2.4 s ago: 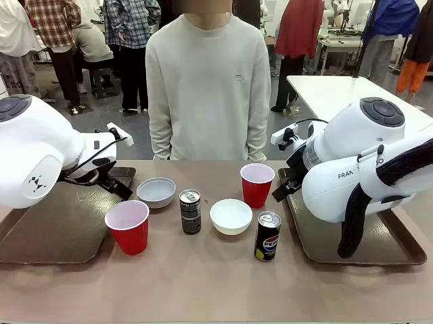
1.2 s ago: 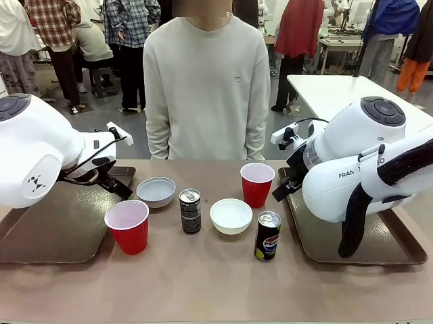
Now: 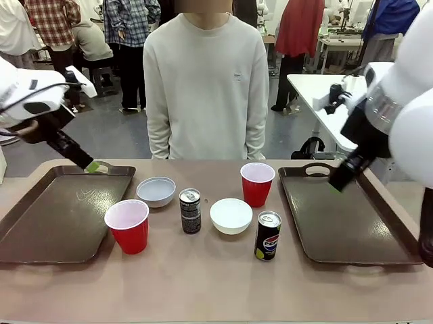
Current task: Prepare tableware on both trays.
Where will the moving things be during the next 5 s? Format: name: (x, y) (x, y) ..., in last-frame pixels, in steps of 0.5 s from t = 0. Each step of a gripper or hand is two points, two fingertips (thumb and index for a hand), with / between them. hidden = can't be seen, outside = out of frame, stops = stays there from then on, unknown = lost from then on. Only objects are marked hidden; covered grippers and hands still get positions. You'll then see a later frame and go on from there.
hand on the right: outside outside outside outside outside outside outside outside outside (236, 144)/(237, 151) (206, 162)/(214, 170)
robot's left gripper: (95, 170)/(73, 151) (78, 188)/(59, 168) (67, 185)/(53, 177) (5, 161)/(8, 175) outside outside outside outside outside outside outside
robot's right gripper: (366, 169)/(339, 193) (377, 193)/(353, 221) (389, 215)/(366, 226) (428, 220)/(416, 195) outside outside outside stops

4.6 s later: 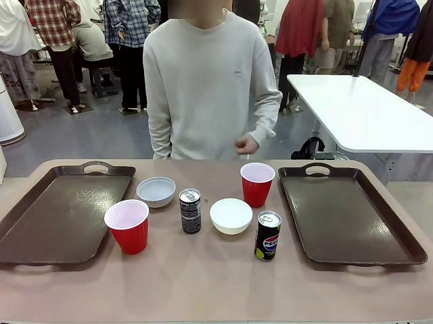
black Pepsi can: (191, 211) (191, 211) (191, 211) (187, 148) (197, 82) (250, 103) (325, 165) (340, 177) stops
hand on the right: (236, 144)/(237, 151) (198, 166)/(208, 175) (184, 197)/(196, 220) (183, 140)/(184, 159) (209, 78)/(183, 82) (242, 88)/(248, 95) (319, 162)/(338, 159) (325, 146)/(333, 143) outside outside outside
robot's left gripper: outside outside (15, 121)/outside (40, 111)/outside (59, 131)/(22, 127) (114, 154)/(86, 152) (121, 151)/(94, 149) (135, 159)/(109, 157) (152, 178)/(127, 175) (149, 189)/(143, 188) (147, 189)/(145, 189)

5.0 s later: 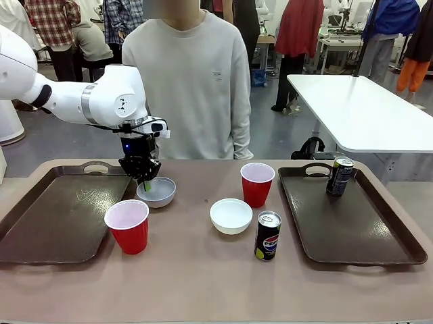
pale gray bowl: (156, 192) (160, 185) (115, 153) (95, 159) (52, 168) (54, 167) (70, 168) (54, 183) (45, 189) (45, 188) (46, 211)
red plastic cup: (129, 226) (129, 226) (129, 226) (129, 226) (156, 169) (191, 94) (152, 124) (91, 168) (76, 177) stops
hand on the left: outside outside (166, 159)/(148, 176) (151, 219)/(112, 235) (159, 153)/(152, 188) (177, 97)/(204, 109) (154, 120)/(150, 137) (108, 162)/(84, 167) (80, 148)/(72, 145) outside outside
robot's left gripper: (147, 189)/(145, 189) (147, 180)/(146, 180) (104, 150)/(102, 150) (77, 157)/(76, 157) (22, 169)/(20, 169) (30, 169)/(28, 169) (64, 164)/(62, 164) (32, 184)/(31, 184) (24, 189)/(22, 189) (24, 188)/(22, 188) (27, 212)/(26, 212)

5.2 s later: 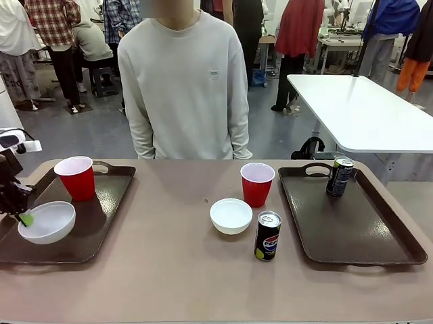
pale gray bowl: (47, 222) (52, 221) (57, 221) stops
red plastic cup: (256, 184) (256, 184) (256, 184) (256, 184) (256, 184) (256, 184) (254, 180) (218, 124) (209, 100) (216, 98) (234, 113)
hand on the right: outside outside outside outside (241, 149)/(248, 158) (249, 174)/(273, 189) (244, 172)/(267, 189) (222, 116)/(206, 135) (222, 100)/(192, 112) (225, 98)/(193, 105) outside
robot's left gripper: (29, 224)/(28, 224) (50, 219)/(32, 220) (51, 215)/(26, 216) (42, 203)/(9, 202) (1, 161)/outside outside stops
robot's right gripper: outside outside outside outside outside outside outside outside (395, 192)/(364, 166) (359, 174)/(325, 151) (391, 213)/(351, 192)

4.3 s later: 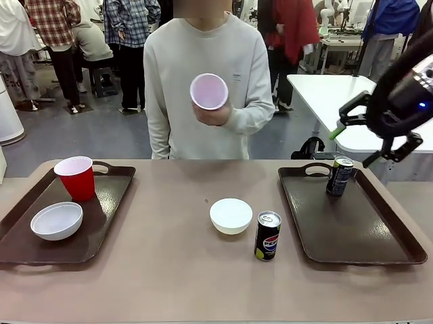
red plastic cup: (209, 92) (227, 107) (244, 121) (262, 136) (279, 150) (297, 165) (311, 176) stops
robot's right gripper: (363, 166)/(331, 140) (391, 213)/(351, 192) (391, 213)/(351, 192) (391, 213)/(351, 192) (418, 246)/(375, 227) (411, 227)/(369, 209) (414, 228)/(370, 213) (412, 228)/(368, 215) (405, 223)/(361, 211) stops

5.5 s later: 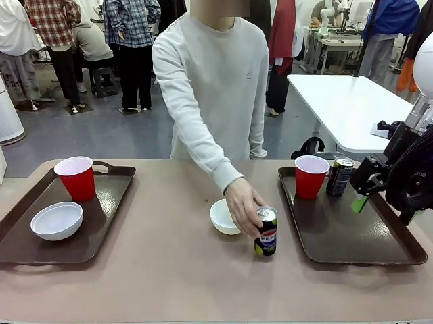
black Pepsi can: (266, 232) (241, 127) (194, 62) (168, 93) (126, 151) (106, 169) stops
hand on the left: (267, 207)/(261, 226) (227, 115)/(248, 133) (182, 58)/(207, 61) (164, 85)/(174, 93) (132, 137)/(117, 145) (107, 150)/(95, 151) (99, 142)/(95, 144) outside outside outside outside
robot's right gripper: (403, 223)/(358, 211) (403, 223)/(358, 211) (386, 214)/(342, 203) (298, 167)/(262, 158) (301, 164)/(264, 156) (288, 182)/(255, 179) (273, 190)/(242, 188) (277, 188)/(246, 187) (271, 195)/(239, 194) (266, 211)/(237, 212) (259, 214)/(244, 215)

